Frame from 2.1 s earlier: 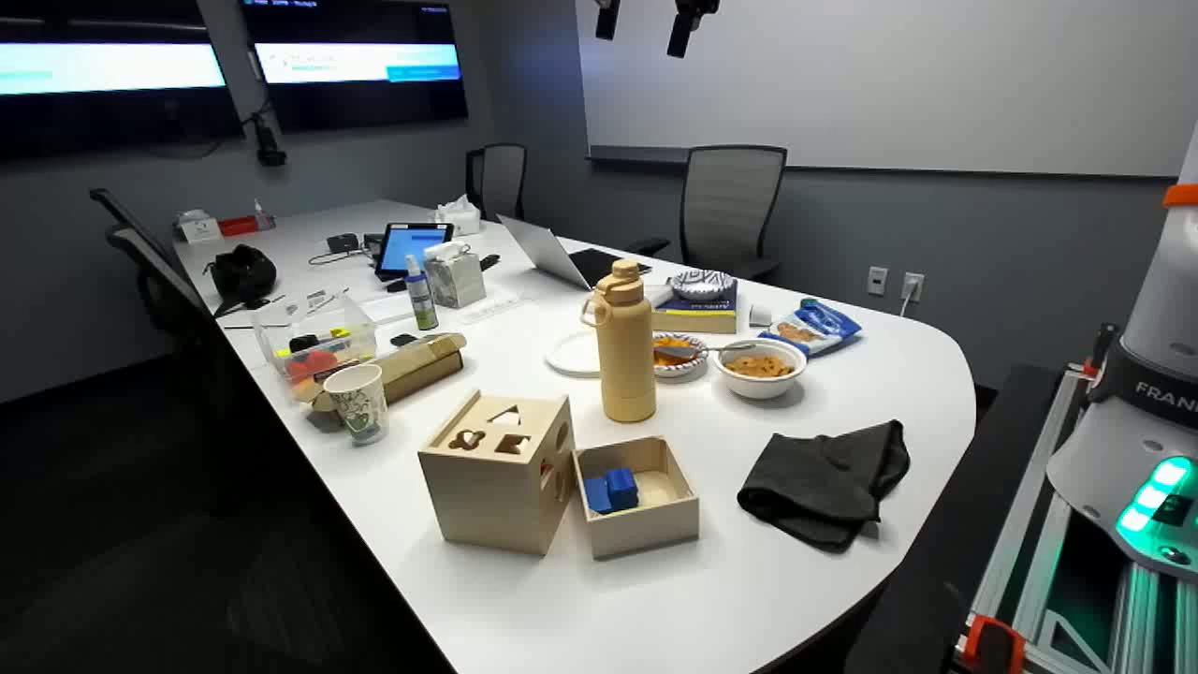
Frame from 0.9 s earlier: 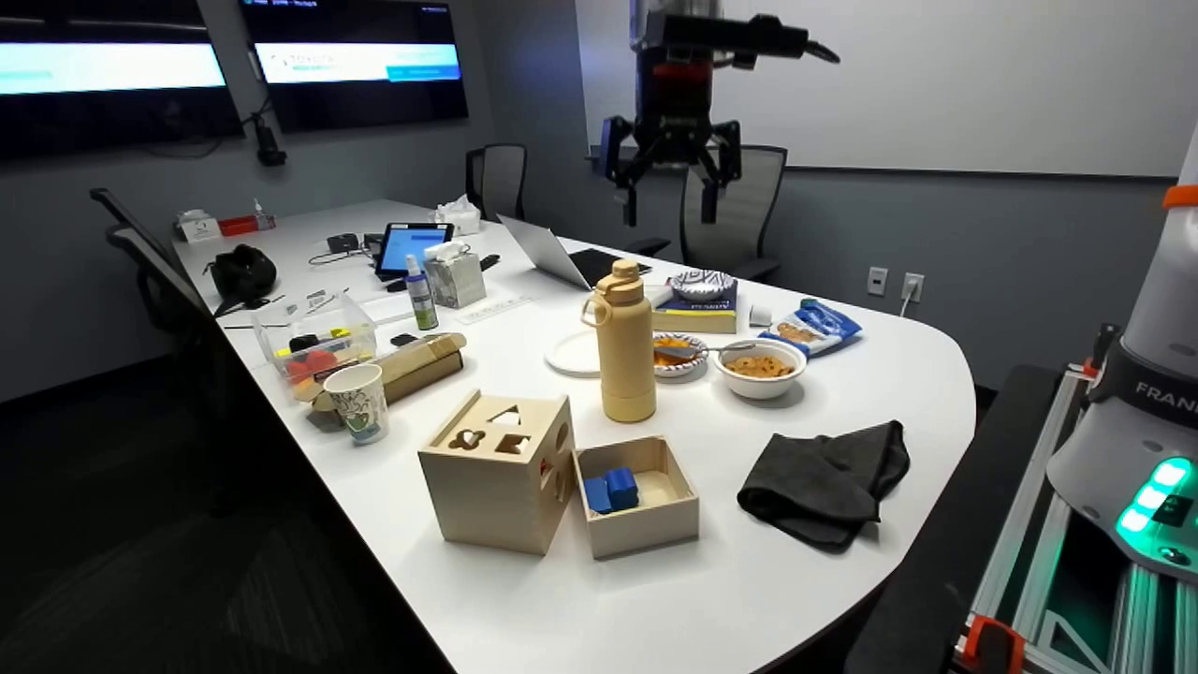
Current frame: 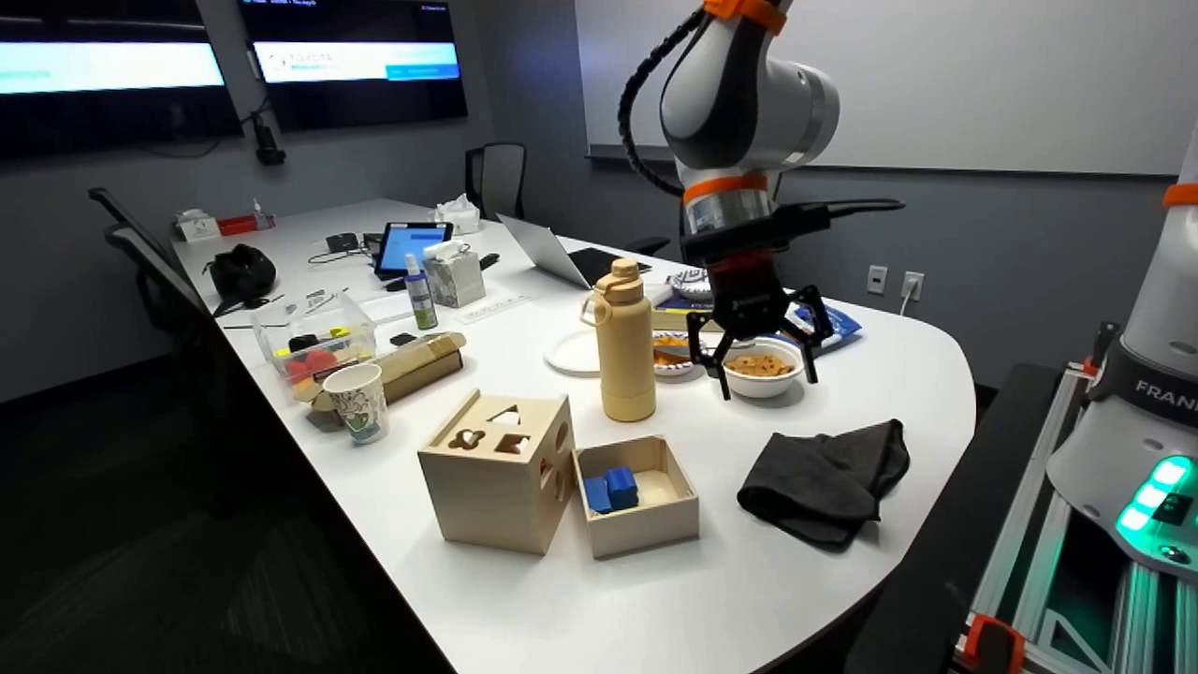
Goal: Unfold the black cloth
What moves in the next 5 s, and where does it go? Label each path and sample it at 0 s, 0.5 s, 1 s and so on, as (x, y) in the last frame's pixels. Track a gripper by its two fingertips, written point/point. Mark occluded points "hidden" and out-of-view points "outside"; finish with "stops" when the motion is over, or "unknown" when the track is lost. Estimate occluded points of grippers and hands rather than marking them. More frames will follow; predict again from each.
gripper: (810, 383)/(731, 399) (837, 417)/(763, 430) (862, 438)/(792, 449) (868, 439)/(801, 454) (887, 457)/(824, 479) (882, 468)/(822, 492) (868, 483)/(827, 501) (857, 498)/(849, 502) (859, 497)/(857, 498) (827, 472)/(826, 473) (800, 450)/(799, 451)

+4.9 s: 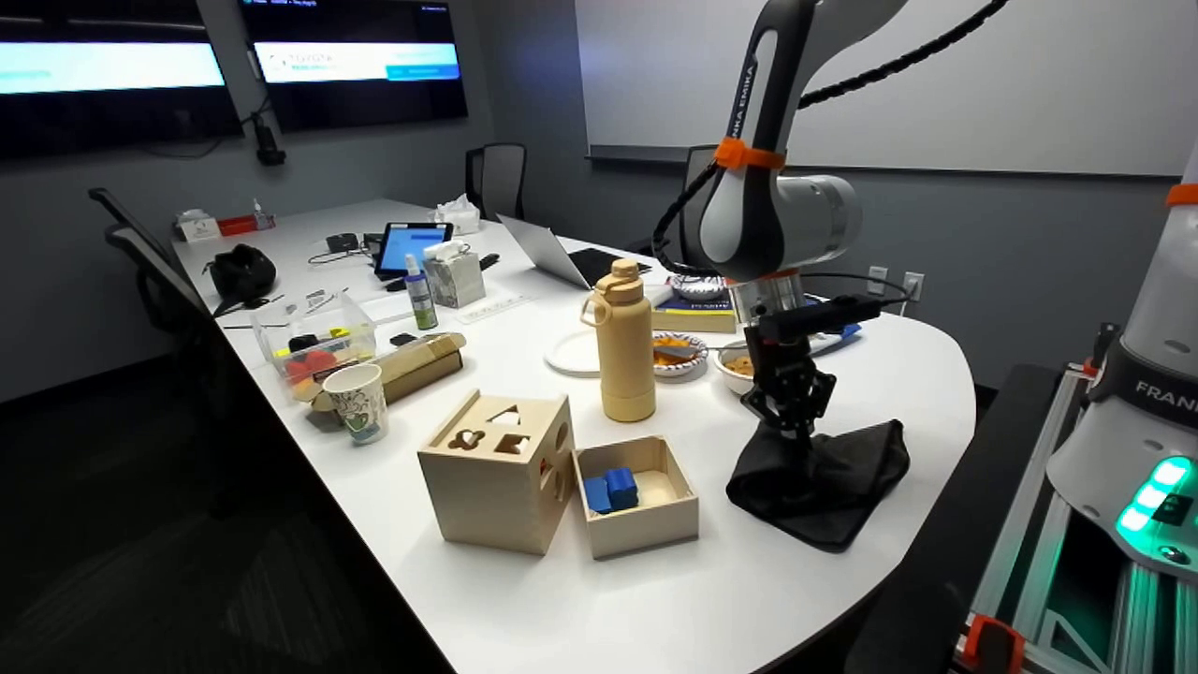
gripper: (806, 456)/(805, 456) (782, 438)/(781, 438) (752, 426)/(751, 426) (742, 424)/(720, 430) (744, 421)/(695, 434) (816, 443)/(754, 457) (841, 457)/(773, 463) (834, 471)/(766, 475) (820, 487)/(763, 490) (804, 499)/(785, 499) (808, 500)/(806, 500)

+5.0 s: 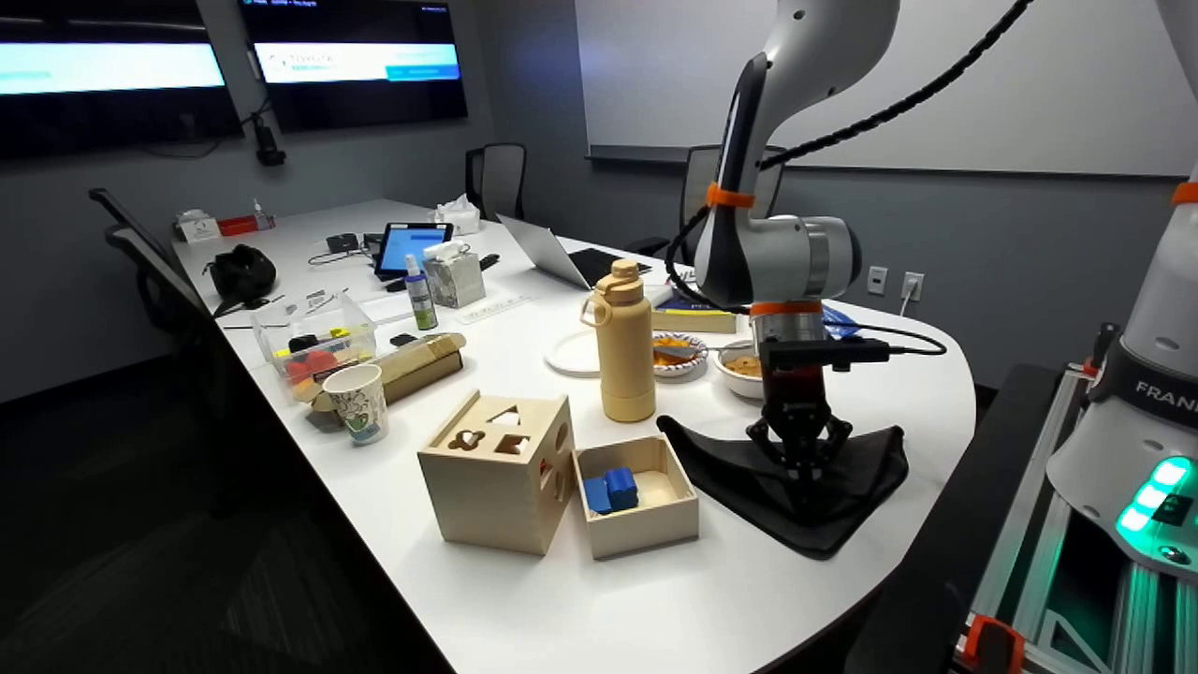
black cloth: (794, 481) (795, 481) (796, 480) (796, 478) (794, 469) (792, 459) stops
gripper: (808, 500)/(806, 500) (807, 491)/(804, 491) (775, 457)/(773, 457) (783, 439)/(781, 439) (791, 414)/(789, 414) (792, 393)/(790, 393) (782, 382)/(780, 382) (784, 388)/(782, 388) (778, 390)/(776, 389) (761, 386)/(759, 385) (761, 378)/(759, 378)

